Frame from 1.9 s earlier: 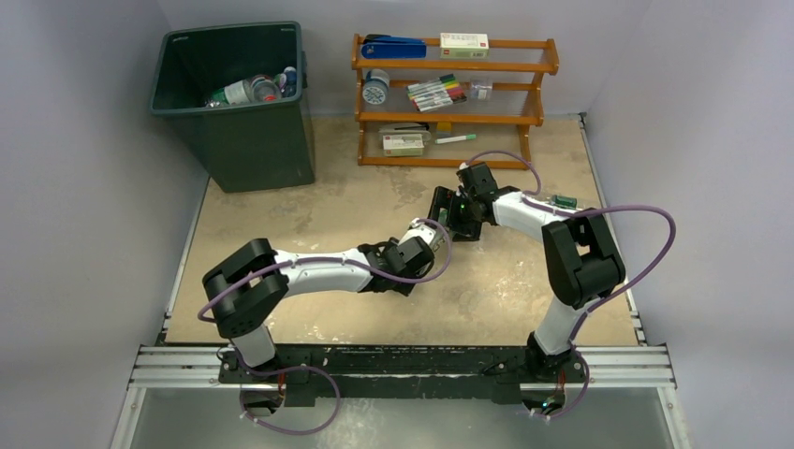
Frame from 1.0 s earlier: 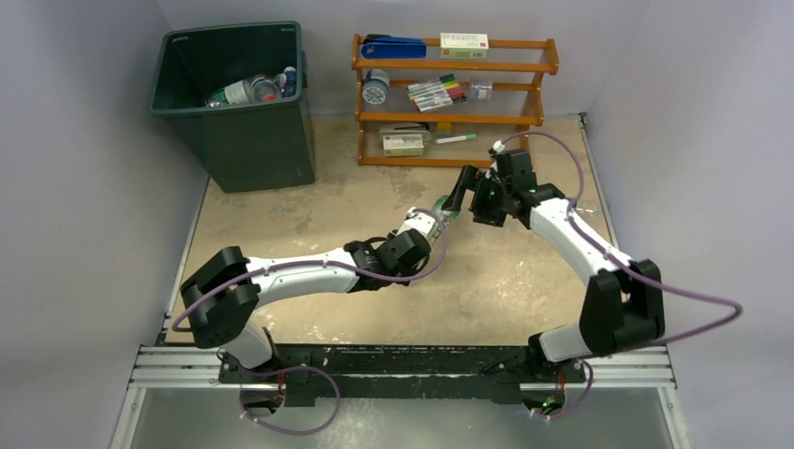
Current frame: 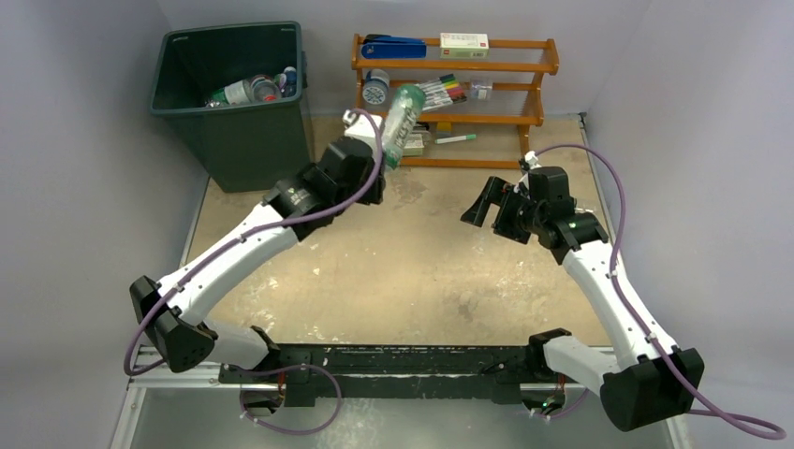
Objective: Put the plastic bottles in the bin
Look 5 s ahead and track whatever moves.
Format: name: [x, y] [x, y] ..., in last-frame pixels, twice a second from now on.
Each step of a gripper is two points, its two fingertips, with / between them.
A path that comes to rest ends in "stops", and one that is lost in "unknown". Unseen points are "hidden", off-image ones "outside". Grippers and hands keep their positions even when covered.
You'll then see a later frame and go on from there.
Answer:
green-tinted plastic bottle: [401, 125] [330, 75] [277, 53] [275, 72] stops
clear plastic bottle with green label: hidden hidden hidden [550, 203] [550, 203] [550, 203] [550, 204] [549, 206] [541, 217] [519, 227] [493, 232]
robot's left gripper: [369, 179]/[382, 182] [312, 107]/[325, 105] [263, 86]/[275, 76] [254, 93]/[274, 72] [290, 120]/[314, 103] [345, 225]/[373, 218] [350, 240]/[377, 236] [350, 242]/[377, 237] [370, 251]/[397, 250] [409, 267]/[436, 275] [434, 269]/[463, 280]
robot's right gripper: [463, 217]/[494, 228] [464, 218]/[494, 229] [465, 220]/[495, 232] [465, 225]/[495, 237] [494, 209]/[524, 228] [535, 186]/[557, 214] [562, 186]/[577, 216] [563, 198]/[575, 225] [565, 210]/[573, 222] [529, 212]/[540, 224] [503, 205]/[515, 215]

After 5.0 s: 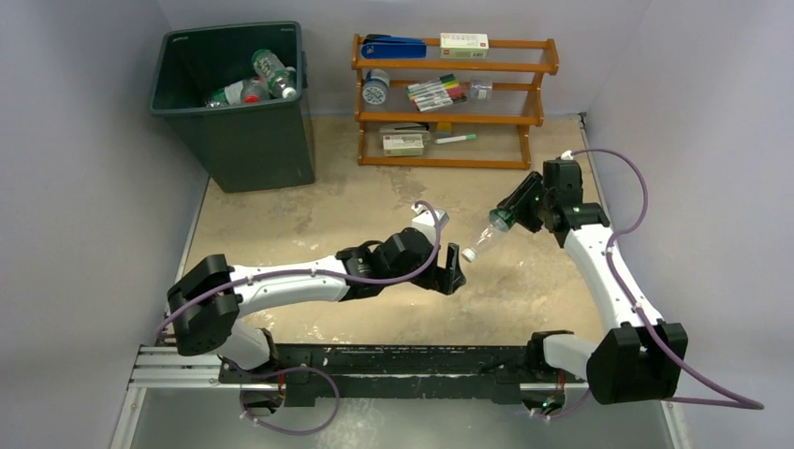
clear plastic bottle with green label: [491, 232] [481, 226] [480, 225] [468, 200] [418, 134] [309, 60] [249, 42] [239, 66] [228, 89] stops
robot's left gripper: [436, 268]/[464, 280] [448, 262]/[475, 273] [457, 266]/[467, 270] [452, 254]/[462, 258] [402, 183]/[413, 185] [323, 103]/[334, 100] [258, 78]/[264, 69] [247, 72]/[248, 62] [241, 80]/[236, 55] [239, 81]/[238, 54] [225, 115]/[244, 98]
robot's right gripper: [502, 205]/[514, 215] [478, 211]/[491, 219] [474, 211]/[488, 220] [469, 197]/[498, 213] [491, 186]/[521, 202] [489, 201]/[520, 217] [490, 206]/[519, 222] [489, 209]/[519, 225] [489, 211]/[519, 228] [491, 212]/[523, 228] [510, 198]/[546, 211]

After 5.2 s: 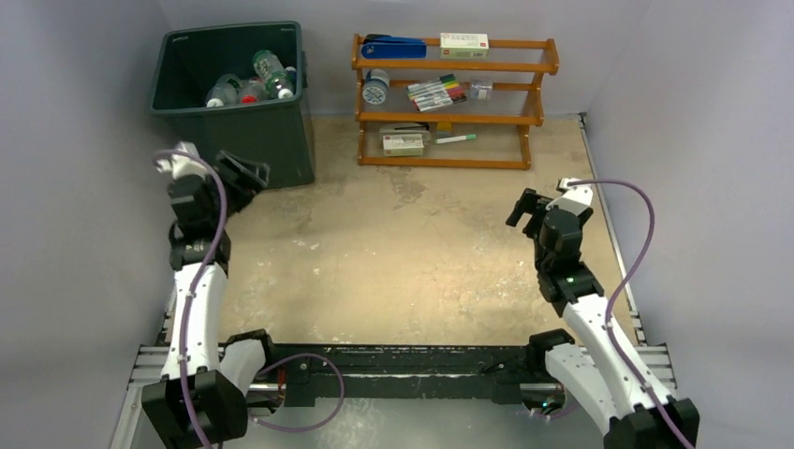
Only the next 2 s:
robot's left gripper: [244, 184]/[265, 166] [245, 227]/[272, 211] [241, 220]/[270, 207] [253, 221]/[284, 213] [252, 217]/[283, 210]
robot's right gripper: [518, 202]/[556, 212] [539, 195]/[574, 209] [535, 188]/[571, 199] [525, 199]/[562, 205] [530, 191]/[566, 198]

